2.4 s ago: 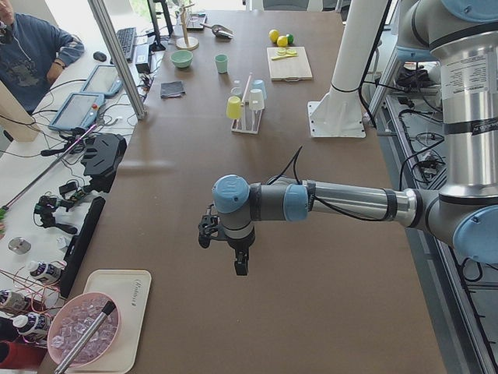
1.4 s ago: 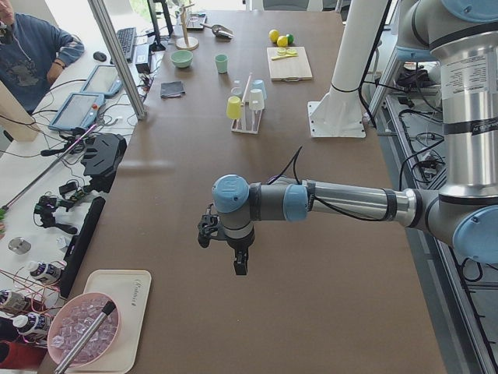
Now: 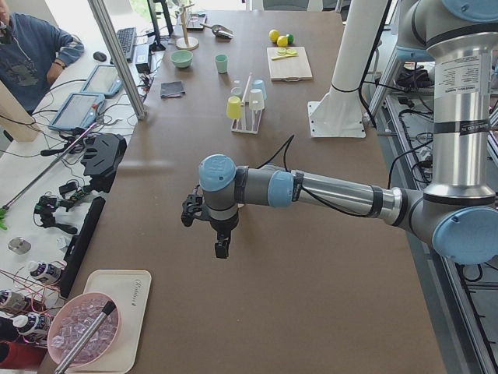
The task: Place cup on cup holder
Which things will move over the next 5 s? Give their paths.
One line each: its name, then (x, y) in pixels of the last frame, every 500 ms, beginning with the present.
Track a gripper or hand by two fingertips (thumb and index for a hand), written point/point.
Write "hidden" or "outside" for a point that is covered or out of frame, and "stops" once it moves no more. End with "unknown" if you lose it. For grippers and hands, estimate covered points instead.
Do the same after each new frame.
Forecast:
hand on the left: (3, 16)/(5, 10) (4, 16)/(6, 10) (5, 17)/(7, 11) (12, 36)/(15, 34) (18, 55)/(22, 56) (19, 62)/(23, 64) (14, 58)/(19, 61) (9, 54)/(15, 57) stops
hand on the right: (47, 76)/(49, 83) (47, 76)/(49, 83) (47, 75)/(48, 82) (36, 68)/(36, 74) (25, 61)/(23, 67) (17, 56)/(14, 61) (11, 53)/(9, 58) (5, 49)/(3, 54) stops
robot's left gripper: (225, 255)/(230, 229) (224, 254)/(230, 228) (223, 253)/(229, 227) (221, 255)/(227, 228) (219, 261)/(225, 236) (212, 258)/(222, 236) (213, 243)/(225, 224) (215, 225)/(226, 208) (221, 210)/(232, 194) (216, 201)/(228, 186) (213, 199)/(225, 185)
robot's right gripper: (243, 3)/outside (243, 3)/outside (242, 4)/outside (240, 10)/(242, 3) (238, 28)/(239, 20) (228, 41)/(227, 33) (213, 47)/(210, 38) (212, 58)/(207, 49) (212, 66)/(205, 58) (218, 70)/(210, 63) (222, 72)/(214, 65)

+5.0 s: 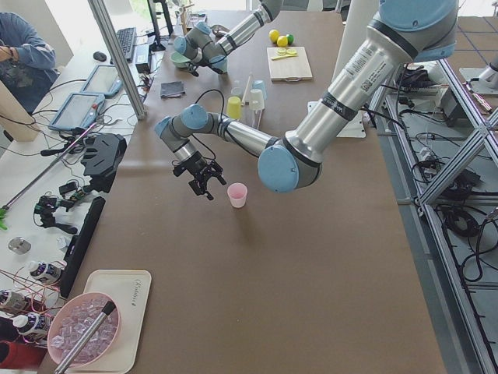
pink cup: (237, 196) (237, 196) (237, 196) (237, 196) (237, 196) (237, 196) (228, 187) (218, 177) (208, 168) (227, 148) (248, 126)
green cup: (222, 64) (222, 64) (222, 64) (220, 63) (212, 56) (203, 51) (200, 53) (197, 55) (195, 57) (203, 61) (213, 64)
robot's left gripper: (213, 199)/(225, 185) (221, 195)/(233, 182) (222, 195)/(235, 183) (224, 198)/(238, 186) (229, 200)/(243, 188) (229, 202)/(244, 191) (231, 203)/(244, 193) (222, 196)/(233, 187) (203, 178)/(213, 166) (211, 157)/(222, 146) (244, 139)/(256, 131)
robot's right gripper: (222, 72)/(214, 65) (225, 72)/(217, 65) (228, 71)/(220, 65) (227, 68)/(220, 64) (214, 61)/(208, 57) (206, 60)/(200, 55) (204, 62)/(198, 57) (196, 67)/(190, 62) (192, 65)/(186, 61) (199, 62)/(192, 60) (208, 65)/(199, 63)

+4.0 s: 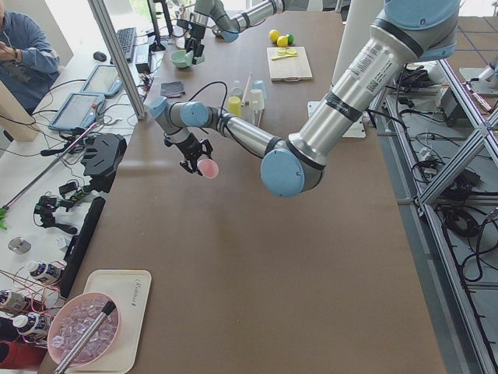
pink cup: (207, 168) (228, 146) (250, 125) (259, 109) (254, 99) (250, 89) (248, 85) (249, 86) (251, 88) (252, 91) (253, 97)
green cup: (195, 58) (204, 61) (214, 64) (221, 68) (226, 71) (231, 75) (233, 76) (234, 80) (237, 85) stops
robot's left gripper: (202, 175)/(213, 164) (214, 156)/(224, 145) (245, 137)/(258, 128) (260, 108)/(272, 100) (258, 97)/(269, 89) (246, 94)/(256, 87) (242, 93)/(252, 86) (244, 92)/(254, 85) (246, 95)/(256, 87) (247, 99)/(257, 91) (246, 102)/(259, 92)
robot's right gripper: (193, 64)/(187, 61) (200, 62)/(193, 60) (209, 65)/(200, 64) (227, 71)/(216, 71) (232, 76)/(221, 77) (234, 79)/(223, 79) (235, 76)/(224, 77) (235, 76)/(222, 77) (230, 70)/(215, 70) (212, 55)/(198, 53) (203, 50)/(192, 47)

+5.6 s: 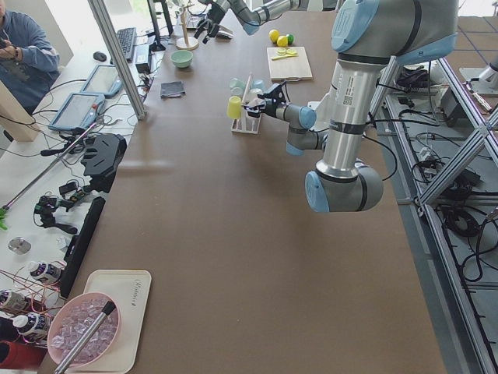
robot's left gripper: (244, 108)/(257, 98) (249, 129)/(261, 118) (239, 165)/(248, 151) (222, 205)/(224, 187) (225, 229)/(223, 210) (224, 255)/(220, 234) (215, 270)/(215, 247) (214, 277)/(214, 251) (216, 275)/(216, 248) stops
robot's right gripper: (203, 42)/(196, 37) (212, 38)/(208, 30) (222, 31)/(222, 20) (236, 33)/(239, 24) (243, 18)/(245, 11) (247, 10)/(250, 5) (245, 8)/(247, 2) stops

